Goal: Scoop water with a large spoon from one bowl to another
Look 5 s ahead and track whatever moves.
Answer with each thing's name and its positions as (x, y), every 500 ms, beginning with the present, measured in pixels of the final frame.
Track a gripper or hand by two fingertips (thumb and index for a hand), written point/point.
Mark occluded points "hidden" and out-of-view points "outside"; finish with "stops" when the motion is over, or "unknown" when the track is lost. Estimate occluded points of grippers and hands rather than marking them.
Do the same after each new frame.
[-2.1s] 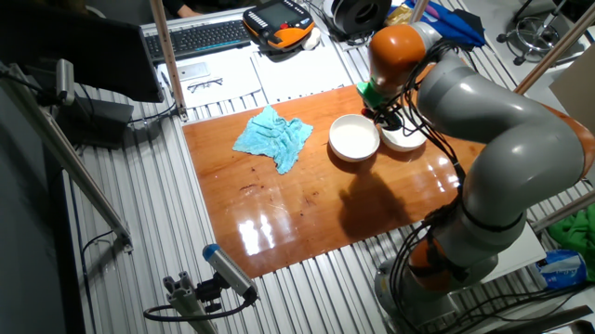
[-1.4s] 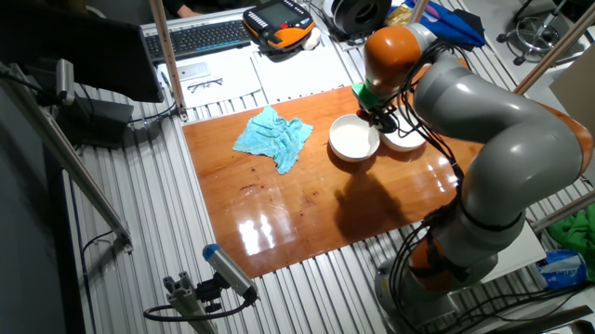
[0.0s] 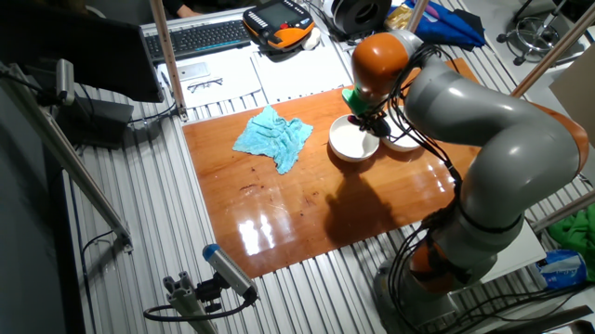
large black spoon: (370, 125) (369, 125) (369, 125) (368, 125) (368, 125) (368, 126) (365, 127) (360, 129) (356, 132) (353, 134) (350, 136)
gripper: (358, 124)/(362, 129) (358, 124)/(362, 129) (358, 124)/(362, 129) (358, 124)/(362, 129) (358, 124)/(362, 129) (358, 124)/(362, 129) (355, 125)/(359, 130) (349, 127)/(353, 132) (344, 131)/(348, 136) (340, 134)/(345, 139) (338, 136)/(342, 141)

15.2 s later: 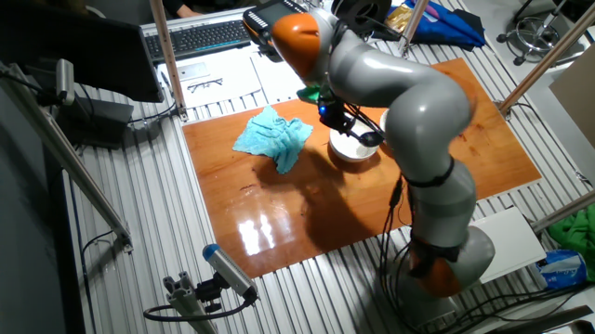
large black spoon: (354, 133) (359, 129) (365, 125) (375, 123) (382, 121) (385, 120) (389, 119) stops
gripper: (342, 132)/(348, 134) (348, 128)/(354, 131) (355, 125)/(361, 129) (363, 124)/(369, 127) (371, 123)/(376, 126) (375, 122)/(380, 126) stops

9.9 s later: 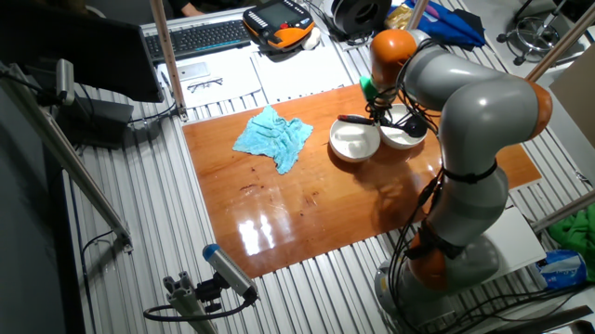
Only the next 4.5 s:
human hand: (192, 17)/(205, 14) (192, 17)/(205, 14) (192, 17)/(205, 14) (192, 17)/(205, 14) (193, 16)/(205, 14) (199, 14)/(209, 13) (211, 14)/(215, 19) (223, 14)/(222, 25) (226, 17)/(222, 30) (229, 17)/(228, 29)
gripper: (370, 118)/(373, 125) (372, 117)/(374, 124) (375, 120)/(375, 120) (366, 116)/(366, 116) (355, 118)/(355, 118) stops

